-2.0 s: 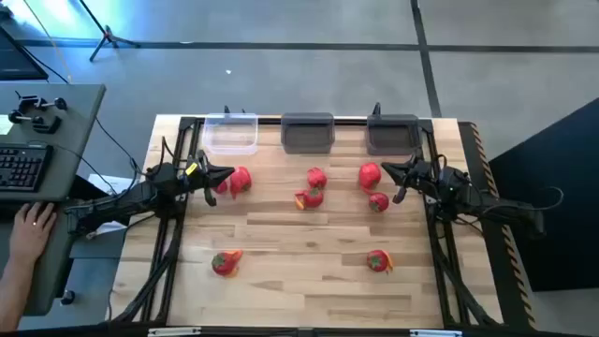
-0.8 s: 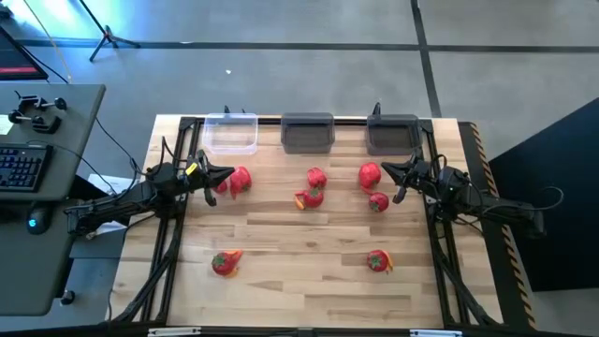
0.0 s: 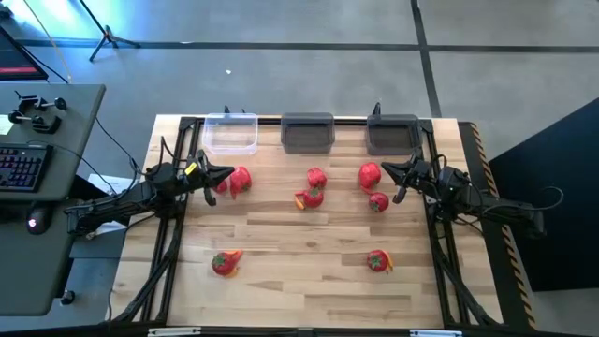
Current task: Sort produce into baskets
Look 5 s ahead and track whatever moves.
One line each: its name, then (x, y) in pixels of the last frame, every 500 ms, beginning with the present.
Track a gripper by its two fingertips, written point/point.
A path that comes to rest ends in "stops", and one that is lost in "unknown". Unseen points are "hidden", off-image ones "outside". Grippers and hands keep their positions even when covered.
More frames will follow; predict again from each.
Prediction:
robot's left gripper: (234, 169)/(234, 169) (244, 177)/(244, 177) (260, 179)/(260, 179) (282, 180)/(282, 181) (298, 188)/(298, 194) (297, 189)/(299, 196) (296, 185)/(297, 192) (296, 185)/(297, 193) (297, 189)/(297, 195) (297, 188)/(297, 191) (293, 190)/(293, 190)

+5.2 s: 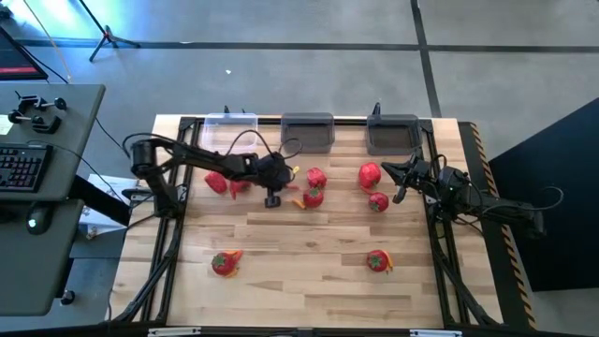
small red chili pepper: (291, 187) (294, 158) (304, 130) (305, 128) (303, 132) hidden (303, 134) stops
robot's left gripper: (286, 185)/(286, 185) (286, 145)/(286, 145) (299, 124)/(299, 124) (300, 130)/(301, 131) (300, 128)/(301, 132) (308, 138)/(308, 138) (309, 157)/(309, 157) (290, 176)/(290, 176) (296, 195)/(295, 199) (298, 198)/(296, 206) (298, 200)/(296, 205)

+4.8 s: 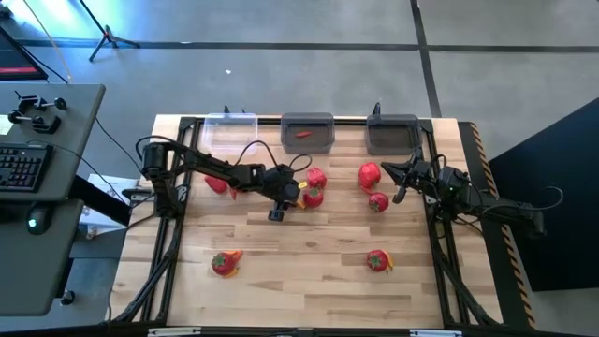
small orange chili pepper: (298, 203) (295, 202) (296, 182) (300, 153) (302, 132) (298, 138) stops
robot's left gripper: (298, 199)/(296, 206) (294, 201)/(294, 202) (291, 168)/(291, 168) (301, 132)/(301, 132) (298, 132)/(298, 132) (297, 131)/(298, 136) (305, 134)/(305, 134) (300, 136)/(300, 136) (296, 149)/(296, 149) stops
robot's right gripper: (382, 164)/(382, 164) (382, 164)/(382, 164) (382, 164)/(382, 164) (382, 164)/(382, 164) (382, 164)/(382, 164) (382, 164)/(382, 164) (382, 164)/(382, 164) (382, 163)/(382, 163) (380, 165)/(381, 163) (376, 188)/(378, 183) (383, 228)/(386, 224)

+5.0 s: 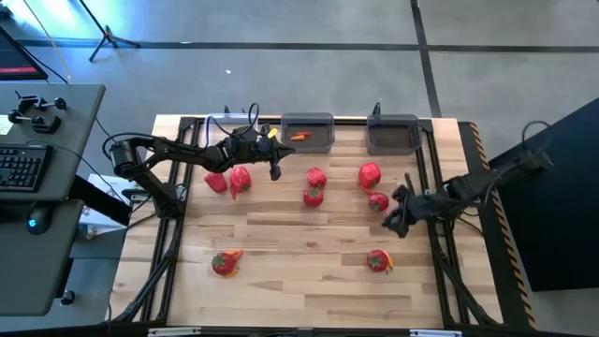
small orange chili pepper: (388, 259) (388, 259) (388, 259) (388, 259) (388, 246) (387, 243) (386, 243) (385, 241) hidden hidden hidden
robot's right gripper: (383, 225)/(385, 222) (394, 254)/(398, 250) (391, 263)/(401, 258) (391, 262)/(401, 256) (391, 256)/(401, 248) (394, 251)/(398, 245) (395, 244)/(395, 244) (388, 243)/(391, 236) (388, 242)/(389, 238) (367, 224)/(368, 223) (327, 157)/(327, 157)

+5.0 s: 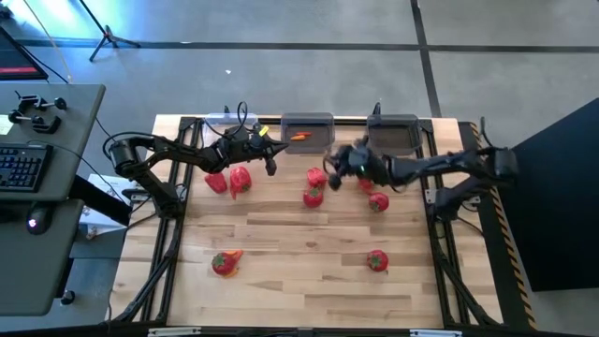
robot's left gripper: (289, 145)/(289, 145) (289, 144)/(289, 144) (289, 145)/(289, 145) (287, 148)/(287, 148) (287, 154)/(287, 154) (278, 169)/(278, 169) (267, 196)/(267, 199) (251, 228)/(251, 236) (239, 242)/(242, 250) (236, 243)/(238, 252) (240, 245)/(243, 254)
robot's right gripper: (327, 157)/(327, 157) (313, 129)/(313, 129) (311, 129)/(313, 127) (314, 131)/(316, 127) (314, 130)/(314, 130) (317, 155)/(317, 155) (315, 163)/(315, 163) stops

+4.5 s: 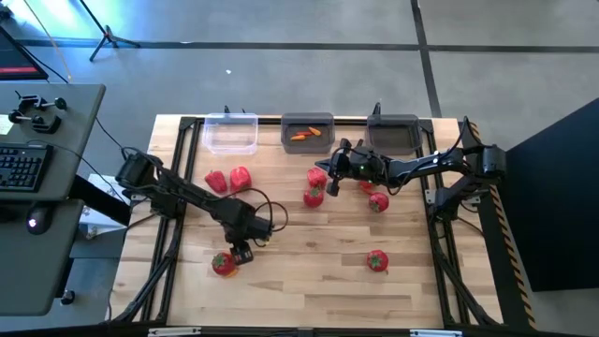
robot's left gripper: (236, 243)/(238, 252) (240, 245)/(243, 254) (240, 251)/(243, 261) (239, 253)/(241, 260) (248, 240)/(248, 240) (282, 178)/(282, 178) (298, 127)/(298, 127) (303, 129)/(303, 129) (302, 126)/(303, 131) (307, 126)/(308, 126) (300, 129)/(300, 129)
robot's right gripper: (316, 164)/(316, 164) (317, 166)/(317, 166) (317, 166)/(317, 166) (317, 166)/(317, 166) (316, 165)/(316, 165) (318, 160)/(318, 160) (322, 153)/(322, 153) (324, 149)/(324, 149) (324, 150)/(324, 150) (328, 159)/(328, 159) (326, 169)/(326, 169)

